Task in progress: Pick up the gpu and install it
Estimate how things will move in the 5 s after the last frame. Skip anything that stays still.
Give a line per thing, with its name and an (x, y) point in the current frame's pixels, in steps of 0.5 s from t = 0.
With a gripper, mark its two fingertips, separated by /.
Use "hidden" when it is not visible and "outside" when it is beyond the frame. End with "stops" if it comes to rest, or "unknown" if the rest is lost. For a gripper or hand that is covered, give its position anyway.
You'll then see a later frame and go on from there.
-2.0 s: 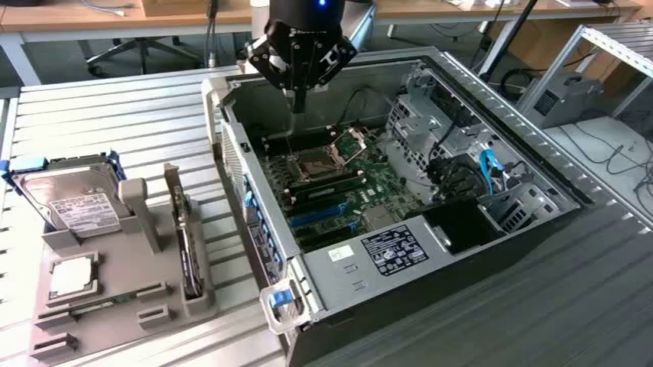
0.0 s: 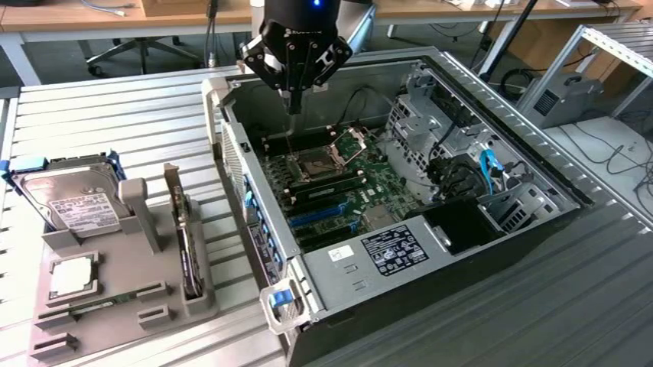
black robot gripper: (292, 112)/(297, 112) (291, 113)/(296, 113) (289, 113)/(294, 113) (287, 113)/(292, 113) (285, 113)/(291, 113) (284, 114)/(289, 114) (282, 114)/(287, 114) stops

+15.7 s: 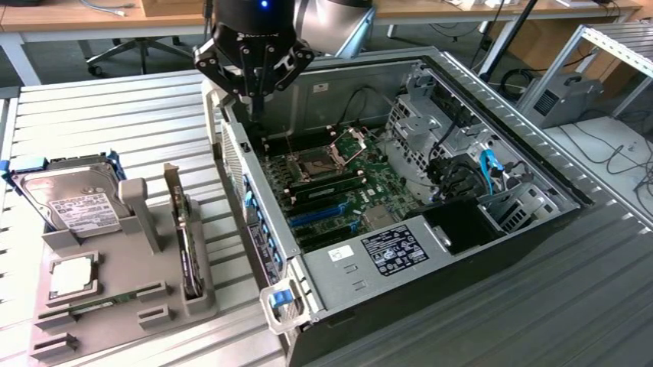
black robot gripper: (255, 118)/(260, 118) (254, 119)/(259, 119) (253, 119)/(258, 119) (253, 119)/(258, 119) (251, 119)/(256, 119) (250, 119)/(256, 119) (249, 120)/(255, 120) (248, 120)/(253, 120) (246, 121)/(251, 121) stops

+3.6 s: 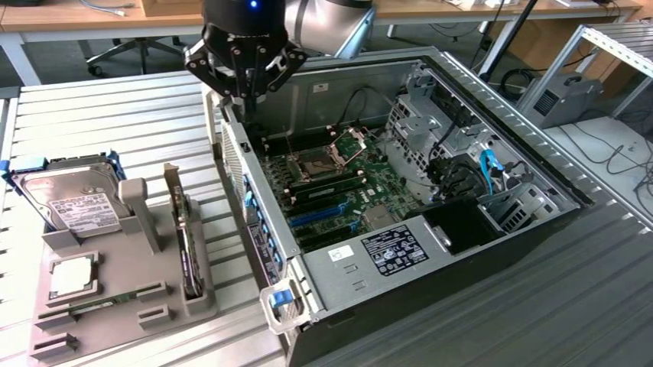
black robot gripper: (248, 120)/(253, 120) (246, 121)/(251, 121) (244, 121)/(249, 121) (241, 121)/(247, 121) (240, 121)/(245, 121) (238, 122)/(244, 122) (237, 122)/(242, 122) stops

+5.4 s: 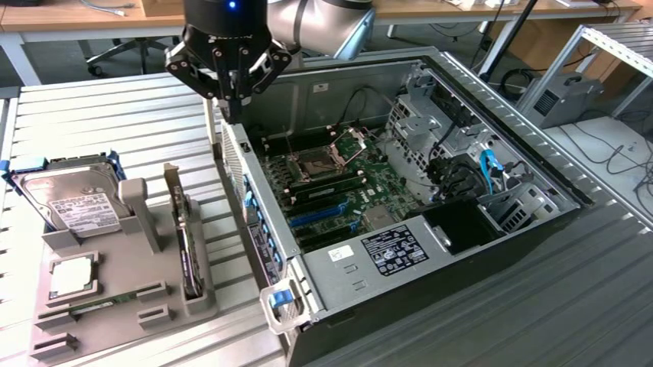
black robot gripper: (233, 122)/(238, 122) (231, 123)/(236, 123) (229, 123)/(235, 123) (227, 123)/(233, 123) (226, 123)/(232, 123) (225, 123)/(232, 123) (213, 126)/(220, 126) (210, 132)/(217, 132) (211, 137)/(219, 137) stops

